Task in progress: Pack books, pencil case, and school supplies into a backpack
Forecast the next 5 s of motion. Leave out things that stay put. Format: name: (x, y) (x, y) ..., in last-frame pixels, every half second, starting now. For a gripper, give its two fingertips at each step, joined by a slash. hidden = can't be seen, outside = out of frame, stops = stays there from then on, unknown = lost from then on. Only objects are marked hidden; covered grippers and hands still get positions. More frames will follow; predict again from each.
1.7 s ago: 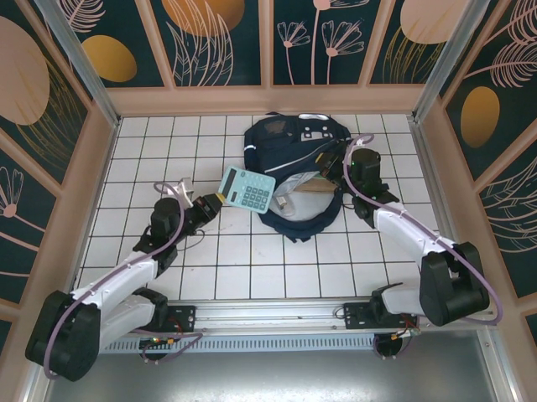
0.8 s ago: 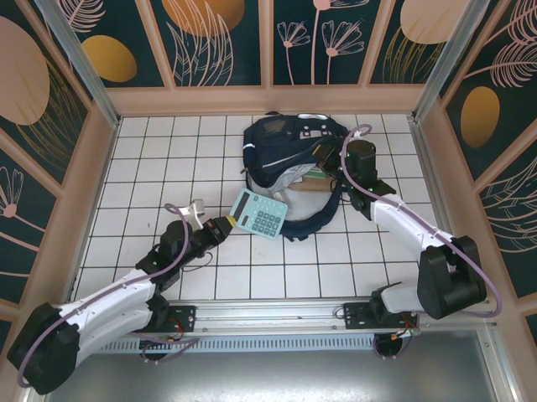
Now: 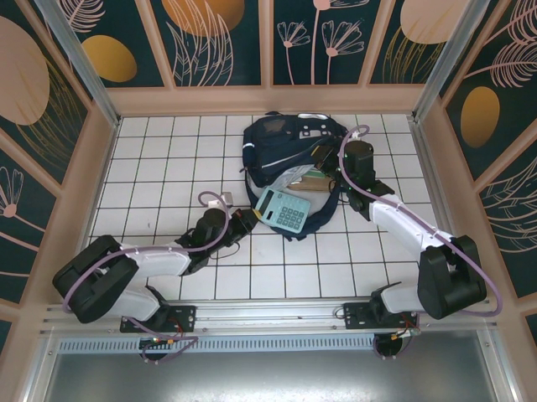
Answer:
teal calculator: (283, 210) (286, 206) (289, 202) stops
robot's left gripper: (258, 213)/(258, 212) (266, 201)/(266, 199) (267, 198)/(269, 193) (259, 199)/(266, 188) (286, 215)/(297, 210) (300, 225)/(311, 224) (305, 223)/(316, 222) (283, 201)/(295, 198) (273, 199)/(286, 195) stops
robot's right gripper: (315, 147)/(317, 148) (310, 149)/(311, 150) (309, 151)/(310, 152) (308, 151)/(310, 152) (308, 153)/(310, 153) (311, 154)/(313, 155) (313, 164)/(319, 166) (326, 193)/(335, 197) (324, 220)/(335, 225) (316, 219)/(326, 224) (309, 215)/(322, 222)

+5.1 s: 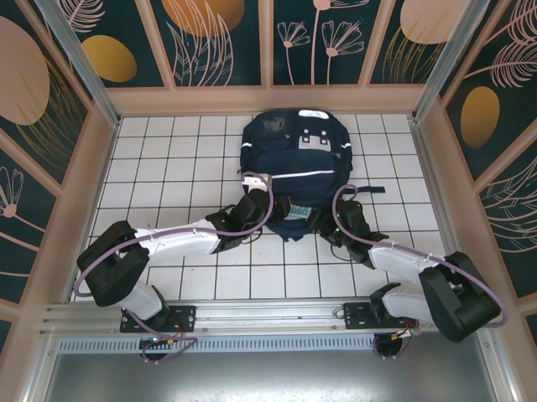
teal calculator: (291, 199) (298, 200) (308, 199) (317, 199) (320, 199) stops
navy blue backpack: (296, 173) (298, 173) (300, 173) (304, 171) stops
robot's left gripper: (272, 199)/(286, 195) (270, 199)/(285, 194) (259, 196)/(273, 190) (235, 200)/(249, 197) (247, 200)/(262, 202) (249, 194)/(261, 197) (257, 196)/(258, 196) (256, 197)/(257, 197) (235, 184)/(249, 181) (254, 182)/(265, 177) (258, 188)/(270, 185)
robot's right gripper: (309, 217)/(320, 223) (324, 215)/(324, 216) (340, 209)/(340, 209) (353, 205)/(353, 205) (364, 200)/(364, 200) (362, 198)/(362, 199) (361, 198)/(362, 199) (359, 196)/(362, 198) (349, 187)/(362, 196) (330, 194)/(347, 201) (329, 194)/(346, 201)

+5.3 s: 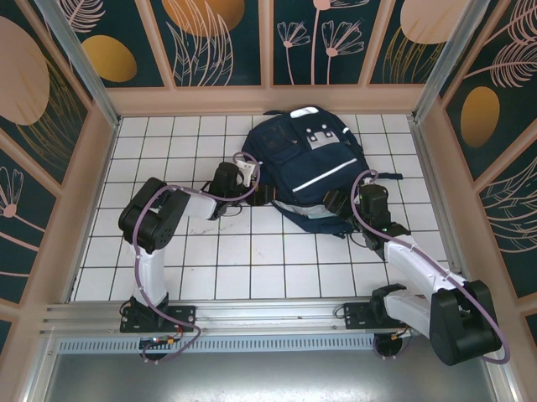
robot's left gripper: (262, 190)/(276, 188) (267, 198)/(278, 197) (263, 201)/(273, 199) (261, 199)/(269, 198) (264, 196)/(265, 196) (266, 201)/(267, 201) (270, 207)/(271, 207) (289, 224)/(290, 224) (289, 216)/(298, 218) (256, 197)/(264, 194) (254, 200)/(262, 196)
robot's right gripper: (328, 195)/(345, 201) (328, 195)/(345, 201) (328, 194)/(345, 201) (328, 194)/(345, 201) (328, 194)/(345, 201) (306, 177)/(324, 180) (296, 189)/(314, 191) (295, 187)/(312, 190) (306, 188)/(323, 191) (288, 230)/(303, 229) (282, 225)/(295, 225)

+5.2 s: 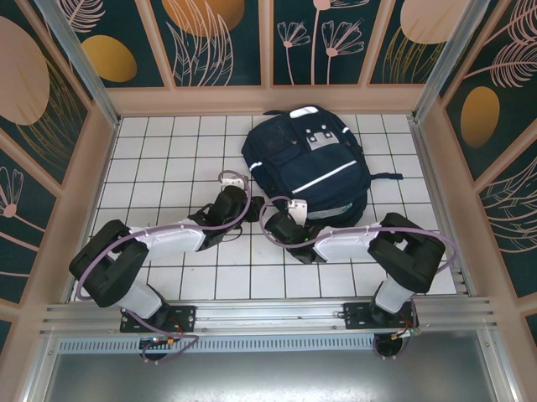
robot's left gripper: (254, 202)/(263, 198) (266, 212)/(277, 203) (284, 203)/(284, 203) (264, 197)/(264, 196) (268, 200)/(269, 200) (282, 202)/(282, 201) (282, 202)/(283, 201) (282, 202)/(283, 202) (282, 202)/(283, 202) (283, 202)/(283, 202) (275, 200)/(276, 200)
robot's right gripper: (280, 222)/(291, 222) (290, 221)/(290, 221) (289, 220)/(290, 220) (300, 220)/(300, 220) (292, 221)/(298, 221) (286, 224)/(294, 224) (285, 217)/(292, 217) (284, 217)/(291, 217) (284, 216)/(291, 216) (294, 216)/(295, 216) (311, 220)/(311, 220)

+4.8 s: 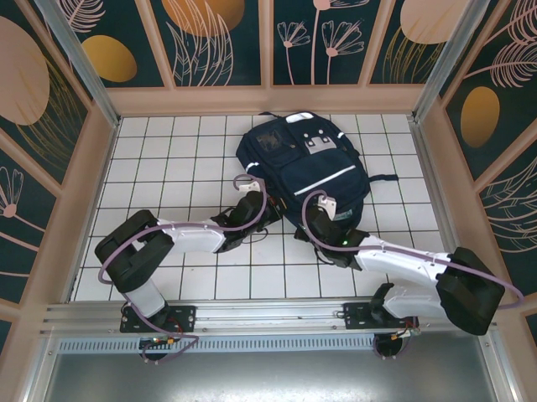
navy blue backpack: (305, 174) (297, 176) (289, 177) (289, 177) (289, 177) (282, 175) (273, 173) stops
robot's left gripper: (282, 202)/(282, 201) (259, 197)/(259, 197) (241, 195)/(249, 185) (292, 223)/(301, 213) (303, 226)/(310, 217) (275, 220)/(275, 220) (215, 203)/(216, 203) (238, 226)/(247, 212) (246, 222)/(250, 217) stops
robot's right gripper: (304, 218)/(304, 219) (323, 219)/(323, 220) (326, 221)/(327, 221) (321, 221)/(322, 222) (319, 222)/(319, 222) (319, 222)/(319, 222) (319, 221)/(319, 221) (288, 223)/(297, 221) (269, 231)/(279, 228) (264, 230)/(273, 227) (268, 226)/(277, 222)

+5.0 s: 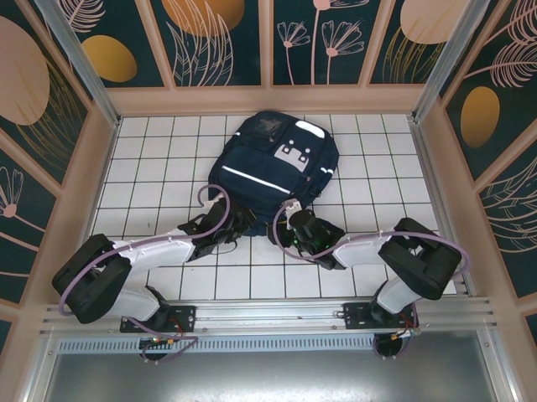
navy blue backpack: (273, 173) (273, 173) (275, 175) (278, 177) (277, 177) (276, 176) (274, 174) (267, 176) (255, 175) (251, 175) (249, 178)
robot's left gripper: (246, 222)/(251, 214) (246, 222)/(251, 214) (245, 215)/(245, 214) (226, 211)/(229, 206) (264, 223)/(271, 208) (278, 224)/(283, 209) (269, 214)/(269, 214) (241, 213)/(241, 213) (234, 208)/(234, 207) (252, 206)/(253, 205) (246, 212)/(258, 194)
robot's right gripper: (268, 226)/(277, 222) (267, 225)/(272, 223) (277, 222)/(277, 222) (298, 219)/(298, 219) (290, 221)/(290, 221) (288, 223)/(288, 223) (290, 222)/(290, 222) (308, 207)/(308, 207) (301, 192)/(301, 192) (303, 182)/(303, 182) (309, 176)/(327, 177)

